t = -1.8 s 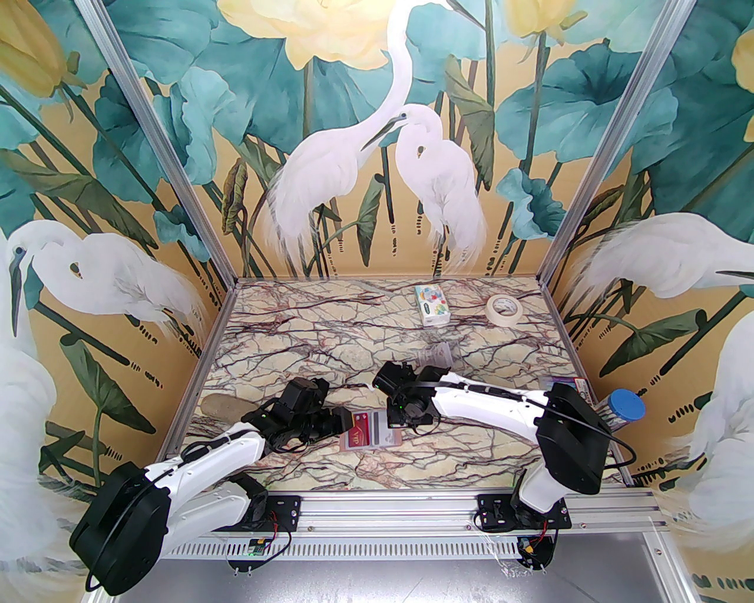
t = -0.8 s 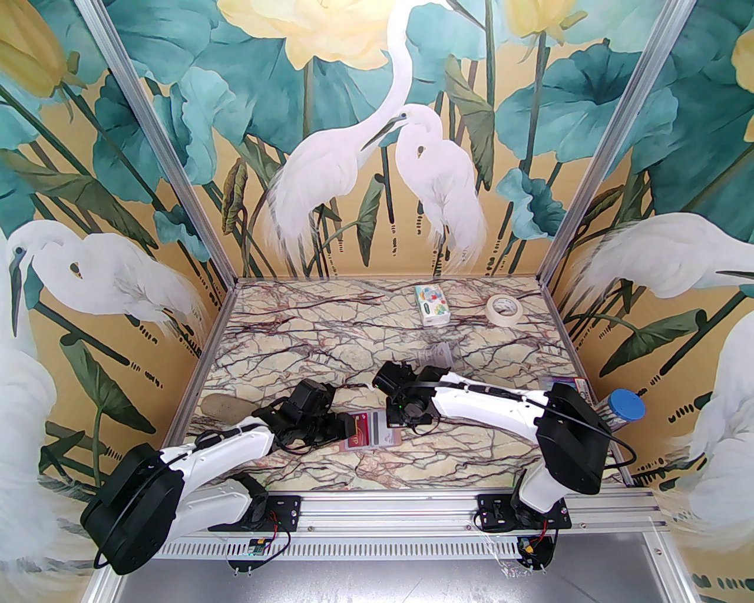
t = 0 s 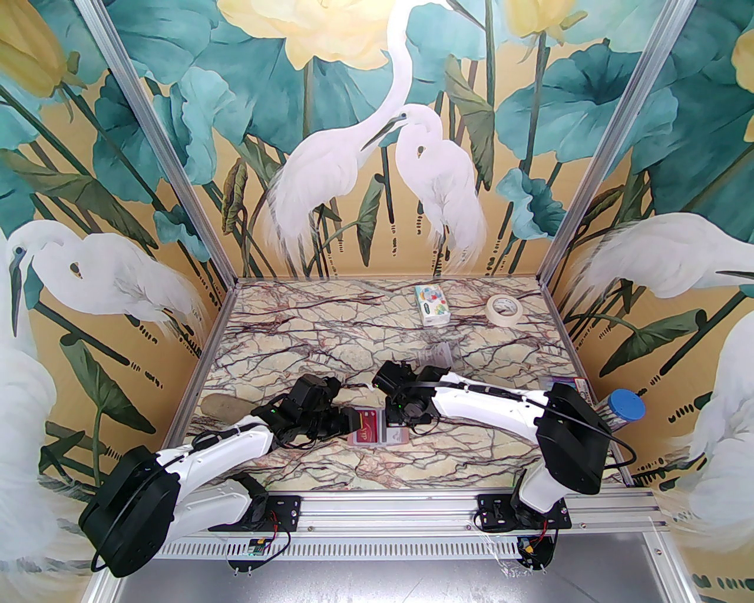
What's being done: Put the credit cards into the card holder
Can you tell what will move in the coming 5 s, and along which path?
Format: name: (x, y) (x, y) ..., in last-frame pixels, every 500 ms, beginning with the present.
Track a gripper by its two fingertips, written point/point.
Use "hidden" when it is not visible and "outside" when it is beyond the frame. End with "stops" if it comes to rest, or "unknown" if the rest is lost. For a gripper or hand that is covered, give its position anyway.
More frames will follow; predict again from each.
left gripper: (360, 419)/(360, 424) (370, 410)/(370, 416) (372, 408)/(372, 413) (382, 415)/(382, 421) (386, 419)/(386, 425) (388, 421)/(388, 427) (388, 423)/(388, 429) (383, 423)/(383, 429) stops

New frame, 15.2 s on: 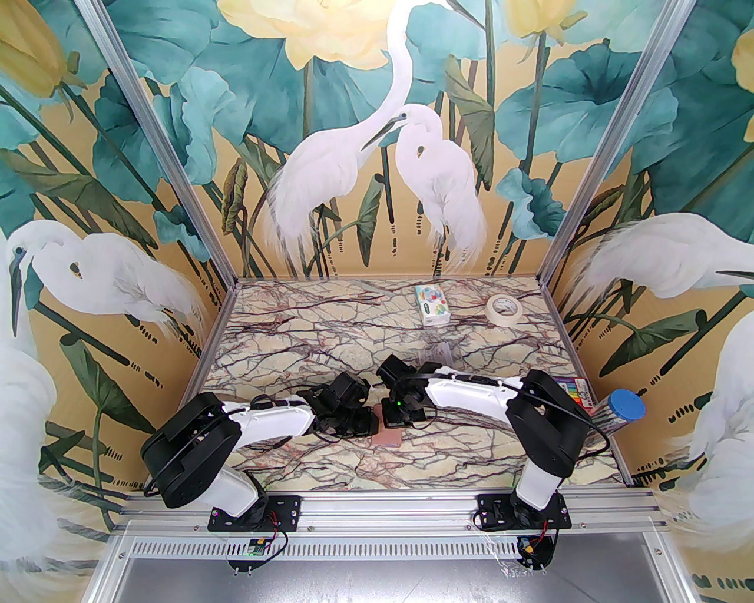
left gripper: (379, 422)/(379, 428) (379, 422)/(379, 428) (379, 422)/(379, 428) (380, 422)/(380, 428) (381, 422)/(381, 428) (381, 422)/(381, 428) (381, 422)/(381, 428) (376, 410)/(382, 422) (272, 364)/(320, 372) (238, 373)/(290, 360) (245, 362)/(294, 353)
right gripper: (389, 425)/(391, 420) (386, 425)/(389, 420) (389, 425)/(391, 420) (391, 424)/(393, 419) (392, 423)/(394, 418) (391, 423)/(394, 418) (391, 423)/(394, 418) (384, 412)/(394, 399) (449, 345)/(500, 339) (505, 351)/(558, 373) (493, 345)/(544, 358)

